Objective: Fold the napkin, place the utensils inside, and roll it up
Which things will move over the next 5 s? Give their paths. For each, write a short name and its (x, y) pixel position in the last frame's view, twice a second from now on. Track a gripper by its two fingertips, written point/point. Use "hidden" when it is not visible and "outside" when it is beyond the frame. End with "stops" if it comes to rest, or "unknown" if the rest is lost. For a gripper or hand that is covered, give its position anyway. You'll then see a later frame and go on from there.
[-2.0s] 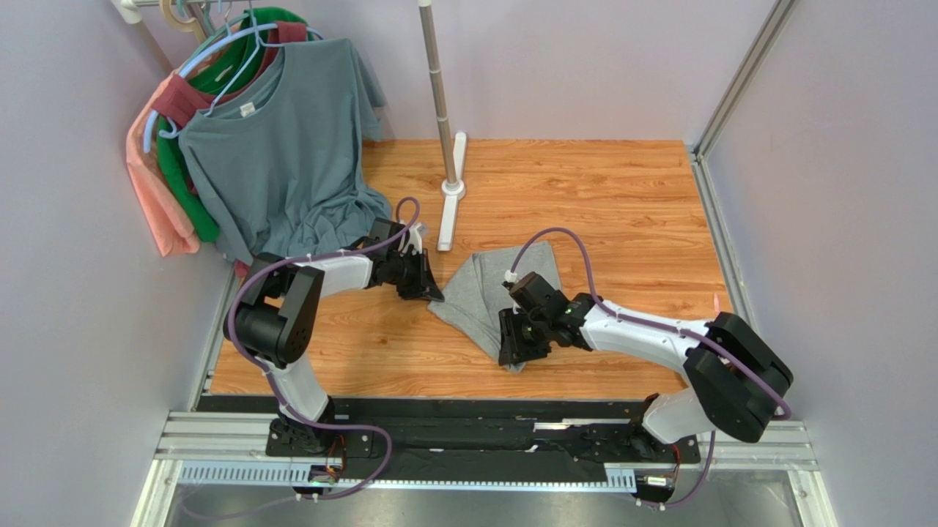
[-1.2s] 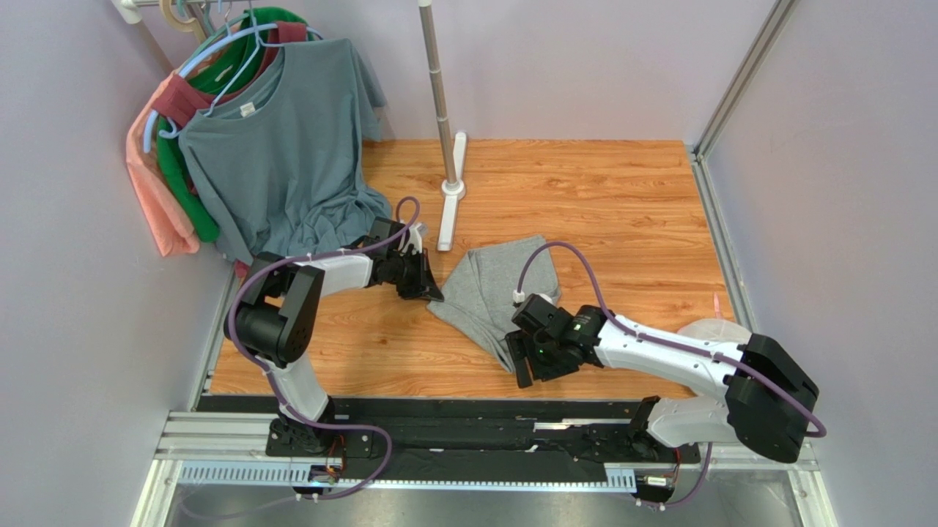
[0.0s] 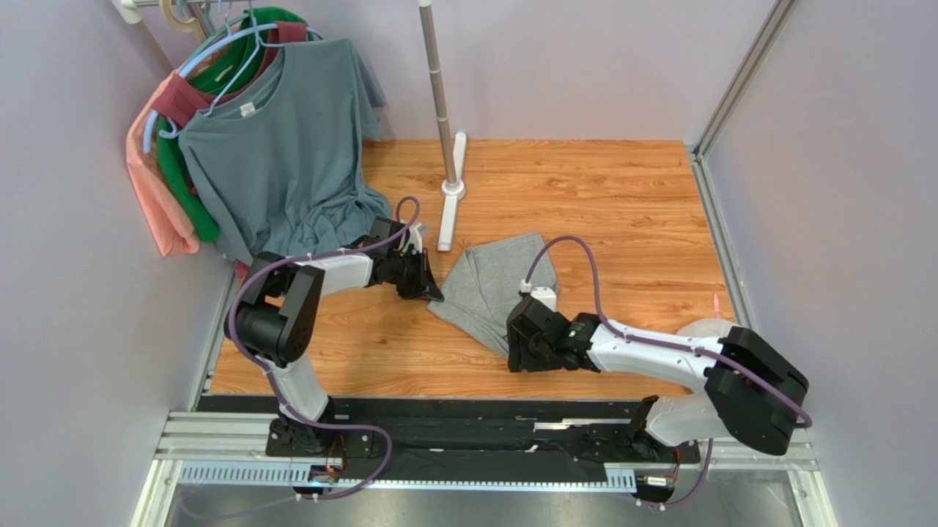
gray cloth napkin: (495, 290) (495, 286) (495, 285) (495, 283) (497, 283) (499, 283) (500, 281) (500, 282) (494, 303) (488, 325) (489, 330)
robot's left gripper: (441, 298)/(441, 298) (441, 298)/(441, 298) (441, 298)/(441, 298) (441, 298)/(441, 298) (442, 298)/(442, 298) (442, 296)/(442, 296) (442, 296)/(442, 296) (442, 296)/(442, 296) (421, 296)/(437, 293) (402, 315)/(419, 313) (419, 302)/(433, 305)
robot's right gripper: (510, 364)/(532, 363) (510, 355)/(527, 357) (516, 349)/(524, 351) (518, 345)/(523, 346) (508, 325)/(532, 324) (464, 342)/(480, 322) (470, 340)/(484, 319) (473, 329)/(483, 317) (466, 341)/(467, 340) (461, 362)/(461, 362) (463, 363)/(463, 363)

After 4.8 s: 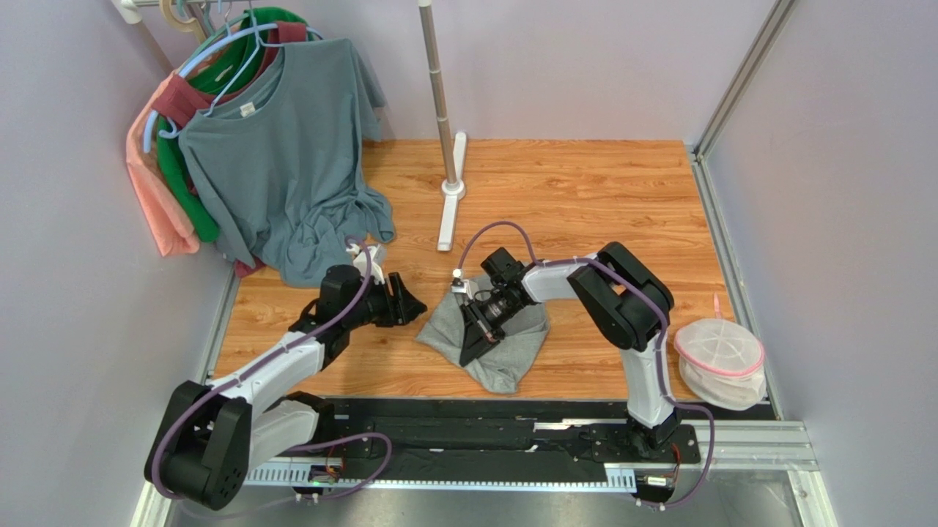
gray cloth napkin: (488, 331) (491, 329) (502, 319) (503, 317) (503, 316) (503, 316) (503, 316) (503, 316) (503, 316) (501, 312) (497, 304)
robot's left gripper: (410, 307)/(425, 306) (440, 313)/(451, 317) (447, 321)/(457, 325) (420, 293)/(436, 299) (423, 316)/(438, 318) (424, 317)/(443, 313) (421, 323)/(442, 314) (430, 322)/(447, 314) (439, 317)/(439, 317) stops
robot's right gripper: (462, 364)/(463, 364) (465, 361)/(466, 362) (471, 349)/(471, 350) (472, 345)/(472, 346) (472, 344)/(472, 345) (472, 344)/(472, 345) (472, 345)/(472, 345) (472, 344)/(472, 344) (472, 344)/(473, 344) (474, 330)/(486, 331) (466, 351)/(481, 335)

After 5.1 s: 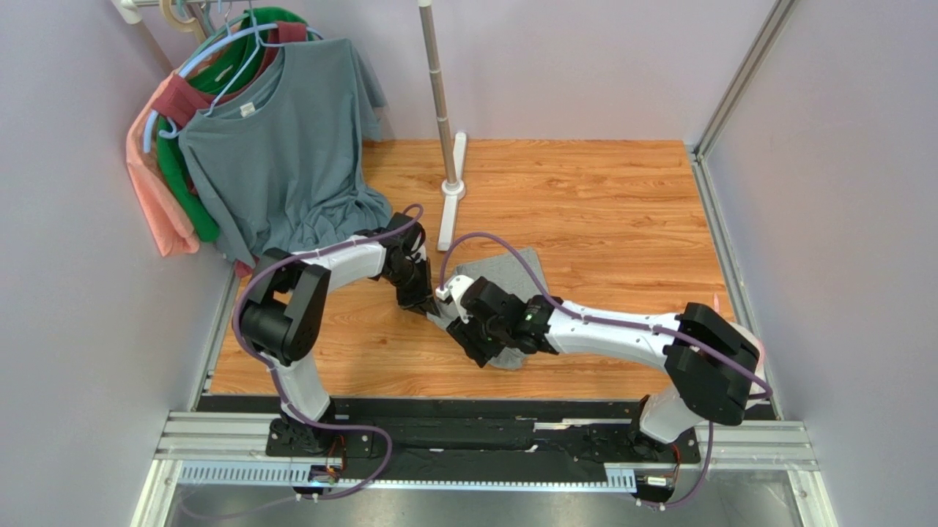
robot's left gripper: (437, 315)/(437, 315) (435, 314)/(435, 314) (435, 313)/(435, 313) (406, 294)/(426, 287) (413, 295)/(431, 292) (428, 304)/(442, 303) (431, 301)/(443, 301) (428, 305)/(437, 305) (442, 312)/(450, 311) stops
robot's right gripper: (469, 353)/(484, 336) (466, 354)/(478, 337) (468, 343)/(470, 340) (465, 344)/(467, 342) (465, 345)/(466, 344) (472, 343)/(473, 343) (473, 344)/(474, 344) (473, 344)/(474, 344) (473, 344)/(474, 344) (473, 342)/(478, 343) (495, 316)/(515, 309)

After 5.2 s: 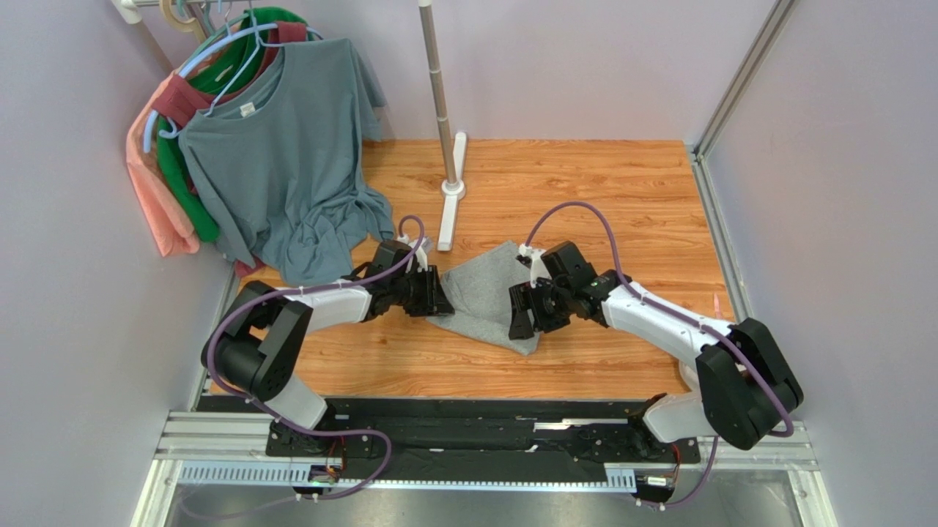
gray cloth napkin: (492, 299) (492, 299) (491, 300) (491, 302) (492, 304) (497, 304) (500, 303) (498, 304) (493, 312) (489, 317) (488, 318)
robot's left gripper: (446, 311)/(453, 310) (446, 311)/(453, 311) (447, 312)/(453, 311) (449, 310)/(455, 309) (451, 309)/(457, 309) (454, 307)/(460, 307) (454, 307)/(460, 307) (448, 306)/(462, 306) (413, 295)/(434, 295) (407, 307)/(430, 305) (422, 304)/(442, 302)
robot's right gripper: (510, 335)/(532, 328) (507, 338)/(528, 329) (507, 349)/(524, 341) (509, 355)/(524, 350) (505, 360)/(528, 353) (489, 350)/(510, 333) (485, 352)/(503, 333) (488, 345)/(494, 339) (482, 346)/(486, 343) (476, 352)/(479, 351) (476, 352)/(479, 352)

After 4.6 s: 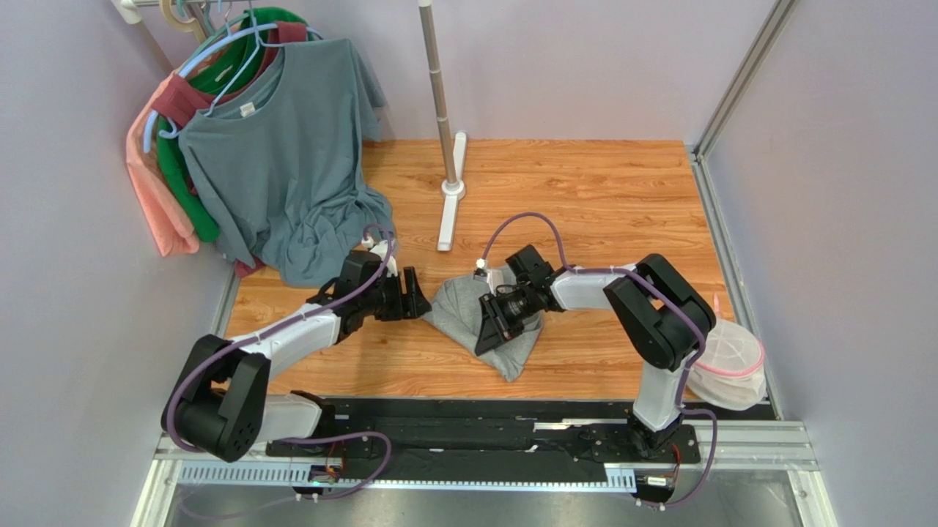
robot's left gripper: (407, 308)/(430, 307) (424, 302)/(444, 300) (438, 304)/(438, 304) (434, 309)/(434, 309) (438, 308)/(438, 308) (438, 308)/(438, 308) (422, 309)/(441, 306) (400, 311)/(422, 309) (405, 305)/(426, 304) (422, 308)/(426, 307) (434, 302)/(434, 302)
robot's right gripper: (476, 352)/(479, 351) (477, 352)/(479, 352) (477, 351)/(480, 351) (487, 319)/(501, 310) (495, 363)/(511, 345) (494, 368)/(508, 350) (495, 357)/(499, 353) (482, 355)/(485, 352) (475, 359)/(477, 358) (475, 359)/(477, 358) (485, 352)/(499, 345)

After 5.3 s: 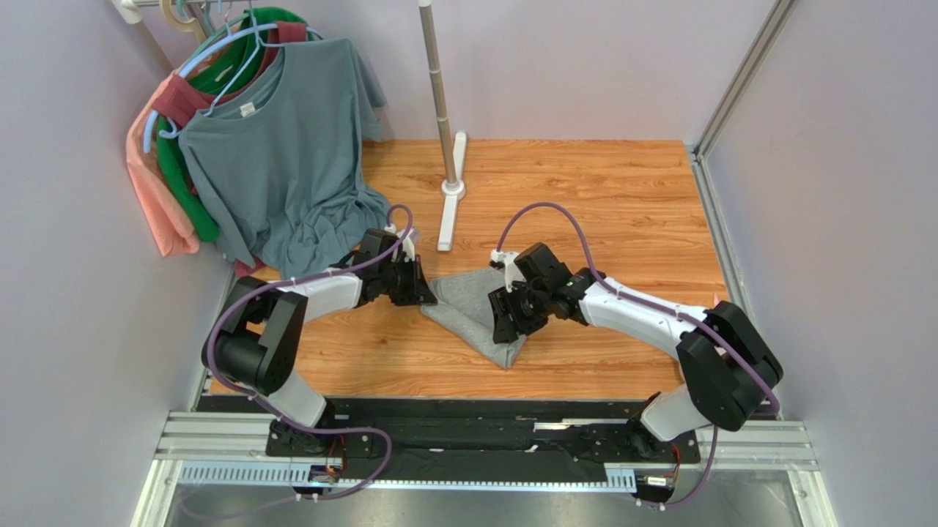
robot's left gripper: (435, 302)/(435, 302) (435, 302)/(435, 302) (420, 298)/(442, 295) (408, 302)/(432, 298) (404, 302)/(433, 292) (403, 293)/(431, 279) (407, 294)/(430, 282) (421, 298)/(422, 298) stops
robot's right gripper: (495, 340)/(511, 332) (505, 346)/(505, 346) (499, 354)/(499, 354) (494, 353)/(495, 353) (494, 354)/(495, 354) (495, 354)/(495, 354) (494, 354)/(495, 354) (496, 354)/(499, 352) (479, 347)/(495, 334) (459, 348)/(473, 329) (459, 353)/(469, 340)

